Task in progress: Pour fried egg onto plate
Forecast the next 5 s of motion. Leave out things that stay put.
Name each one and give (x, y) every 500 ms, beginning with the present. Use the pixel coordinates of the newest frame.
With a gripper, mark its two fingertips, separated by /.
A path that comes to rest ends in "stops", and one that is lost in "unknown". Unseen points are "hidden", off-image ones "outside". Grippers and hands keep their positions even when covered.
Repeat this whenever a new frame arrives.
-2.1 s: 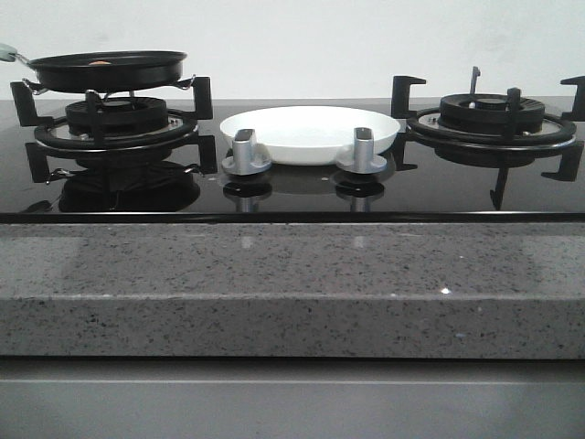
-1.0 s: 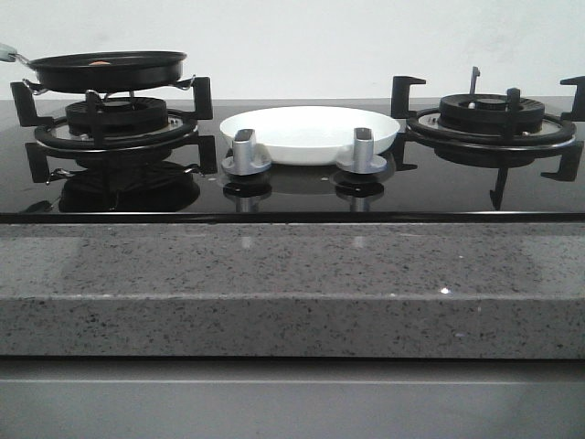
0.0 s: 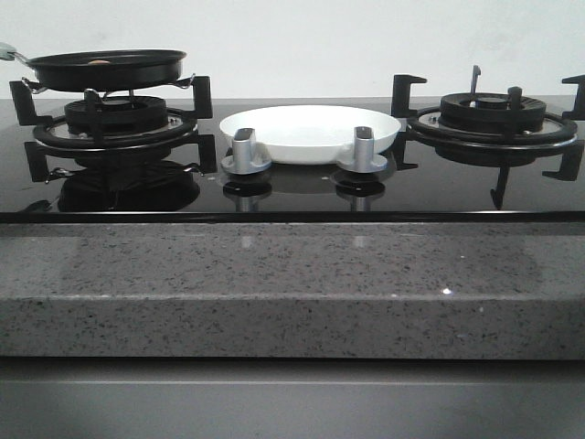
white plate: (310, 134) (310, 134) (310, 134) (310, 134) (310, 134) (309, 134) (306, 133) (307, 87) (306, 75) (301, 134) (302, 140)
robot's right gripper: outside outside outside (564, 24)/outside (414, 72)/(450, 74) (369, 126)/(398, 127) (375, 132)/(381, 132) (384, 79)/(386, 79) (393, 39)/(396, 40) (400, 118)/(403, 118) (398, 115)/(401, 116)

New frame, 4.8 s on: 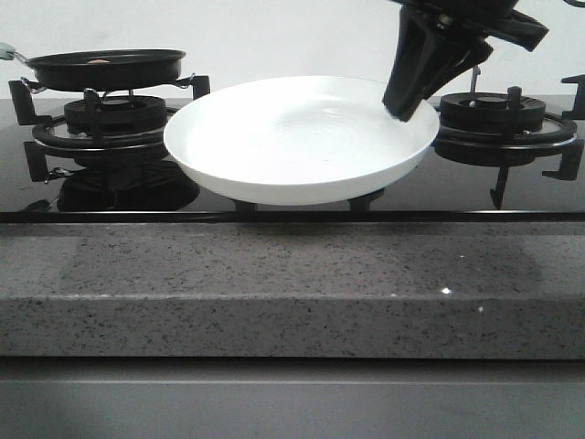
black frying pan: (104, 70) (104, 70) (104, 70) (104, 70) (104, 70) (104, 70) (105, 65) (108, 49) (122, 30) (193, 1) (233, 9)
fried egg: (100, 68) (100, 68) (100, 68) (100, 68) (100, 68) (100, 68) (100, 62) (102, 46) (104, 33) hidden (249, 27)

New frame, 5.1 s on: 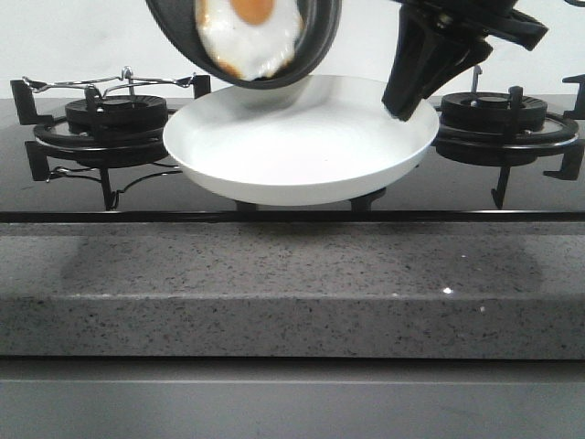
black frying pan: (242, 11) (223, 7) (204, 3) (176, 4) (121, 27) (114, 63) (109, 66) (108, 69) stops
fried egg: (249, 27) (271, 64) (293, 102) (311, 132) stops
robot's left gripper: outside outside outside outside outside outside/(1, 1) outside (2, 38)/outside (15, 61)/(25, 20) (22, 37)/(22, 36) (19, 20)/(19, 20)

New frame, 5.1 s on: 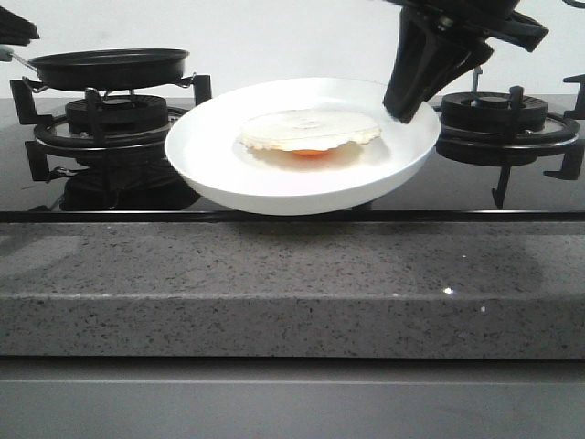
white plate: (303, 146) (303, 146) (303, 146) (303, 146) (303, 146) (304, 138) (307, 118) (310, 98) (311, 101) (310, 135) (310, 135)
fried egg: (311, 132) (311, 132) (311, 132) (311, 132) (311, 132) (311, 125) (312, 109) (313, 93) (313, 99) (312, 131) (312, 131)
robot's left gripper: (16, 11)/(16, 10) outside outside outside outside stops
robot's right gripper: (398, 116)/(401, 117) (398, 116)/(401, 117) (398, 116)/(401, 117) (398, 116)/(401, 117) (398, 116)/(401, 117) (398, 116)/(401, 117) (394, 111)/(397, 112) (385, 30)/(387, 31) (381, 112)/(383, 113) (384, 120)/(400, 123) (407, 30)/(407, 30)

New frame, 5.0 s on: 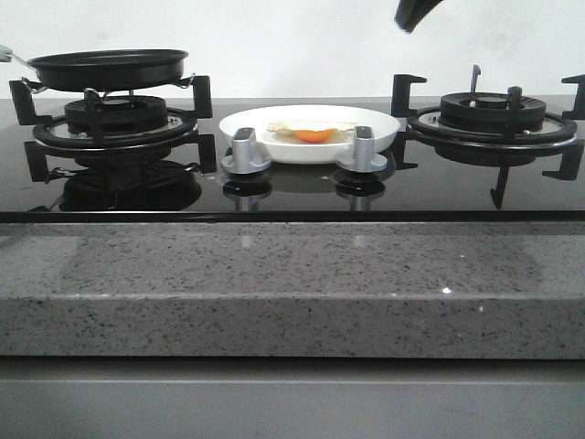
robot's right gripper: (407, 30)/(407, 30) outside outside outside outside outside outside outside outside outside outside

